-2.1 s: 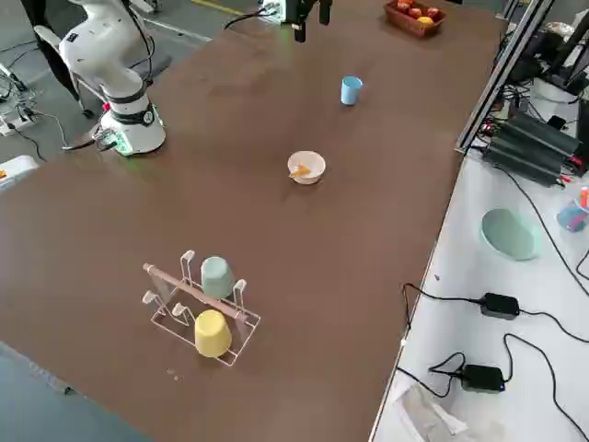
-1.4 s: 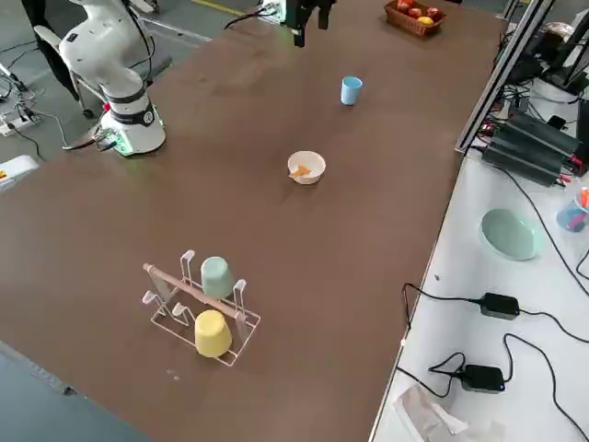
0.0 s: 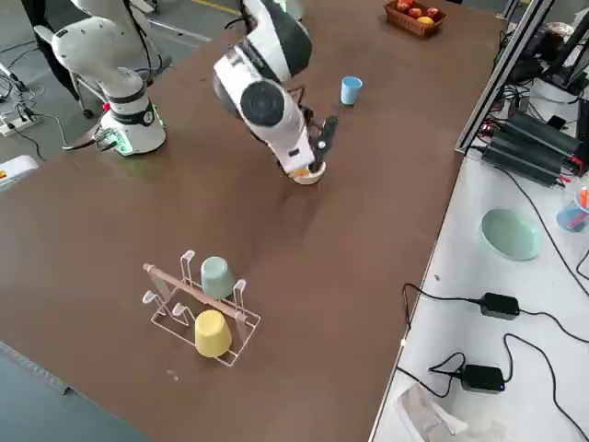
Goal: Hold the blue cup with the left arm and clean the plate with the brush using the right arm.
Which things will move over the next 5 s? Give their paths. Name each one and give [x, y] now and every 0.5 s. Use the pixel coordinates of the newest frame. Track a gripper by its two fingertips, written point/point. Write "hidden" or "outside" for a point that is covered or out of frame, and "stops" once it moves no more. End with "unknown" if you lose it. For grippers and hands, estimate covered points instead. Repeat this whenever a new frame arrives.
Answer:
left gripper: [294, 161]/[314, 146] [289, 179]/[305, 161] [289, 179]/[300, 163] [288, 179]/[296, 165] [289, 178]/[294, 167] [290, 177]/[294, 169] [290, 176]/[294, 170] [291, 175]/[294, 170] [293, 173]/[296, 169] [304, 164]/[308, 160] [316, 155]/[320, 151]
right gripper: outside outside outside [372, 45]/[391, 59] [365, 53]/[384, 67] [355, 66]/[375, 79] [351, 72]/[372, 85] [348, 79]/[369, 91] [345, 84]/[367, 96] stops

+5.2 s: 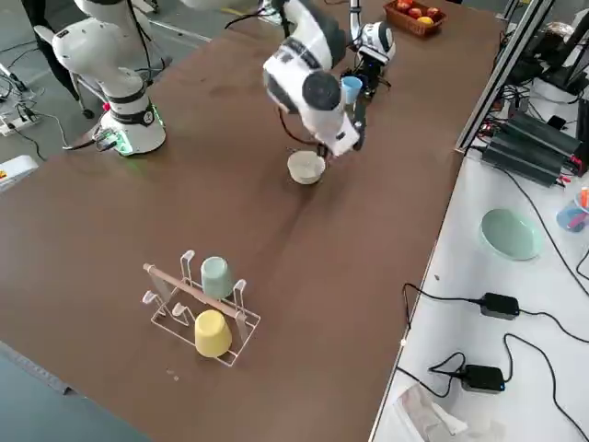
orange brush: hidden hidden [365, 71] [361, 69] [356, 67] [354, 69] [353, 71] [355, 73] [356, 76] stops
left gripper: [320, 151]/[325, 147] [342, 108]/[347, 105] [364, 64]/[370, 63] [359, 62]/[365, 60] [354, 59]/[360, 58] [353, 60]/[358, 59] [352, 62]/[357, 61] [353, 65]/[358, 64] [353, 67]/[359, 67] stops

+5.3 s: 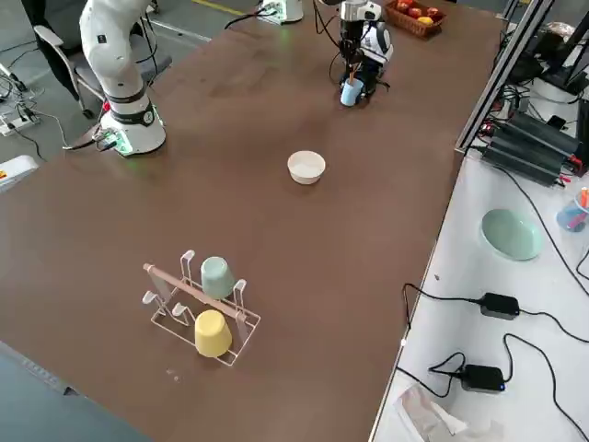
orange brush: [352, 79] [355, 77] [358, 75] [357, 76] [354, 77] [355, 78] [359, 77] [364, 78] [366, 86] hidden hidden
left gripper: [349, 71]/[354, 70] [353, 68]/[358, 67] [356, 66]/[362, 65] [354, 66]/[360, 66] [350, 68]/[356, 67] [352, 69]/[357, 68] [356, 68]/[361, 67] [360, 70]/[365, 68] [361, 78]/[367, 76] [342, 107]/[347, 104] [317, 141]/[322, 137]

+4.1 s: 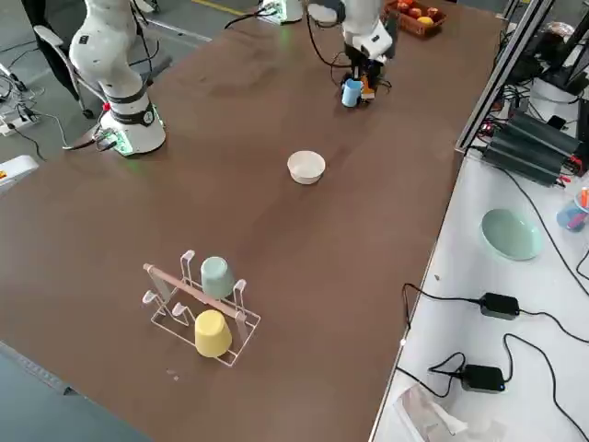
orange brush: [366, 87] hidden hidden hidden hidden hidden hidden hidden hidden [300, 171] [300, 171]
left gripper: [362, 79]/[367, 77] [337, 113]/[342, 111] [312, 147]/[317, 144] [300, 164]/[305, 160] [297, 168]/[302, 164] [294, 172]/[299, 168] [292, 175]/[299, 167] [291, 177]/[301, 165] [287, 183]/[301, 165] [288, 169]/[305, 148] [302, 118]/[318, 98]
right gripper: [343, 89]/[362, 99] [343, 89]/[362, 99] [343, 89]/[362, 99] [342, 89]/[362, 99] [342, 87]/[364, 99] [342, 86]/[365, 99] [352, 78]/[375, 90] [364, 68]/[386, 78] [379, 50]/[401, 59] [391, 31]/[413, 41] outside

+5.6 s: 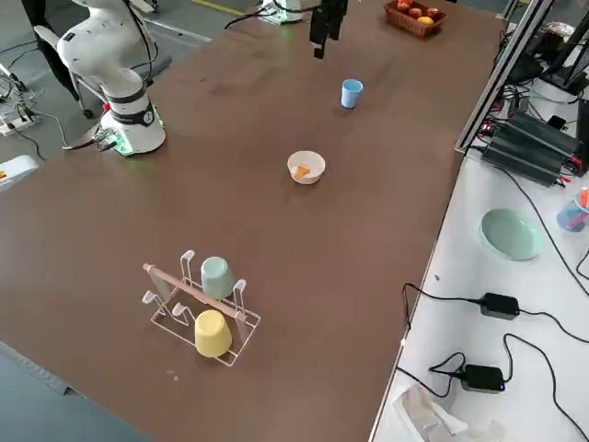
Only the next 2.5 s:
left gripper: [318, 58]/[335, 39] [310, 56]/[328, 37] [302, 54]/[321, 34] [294, 52]/[314, 32] stops

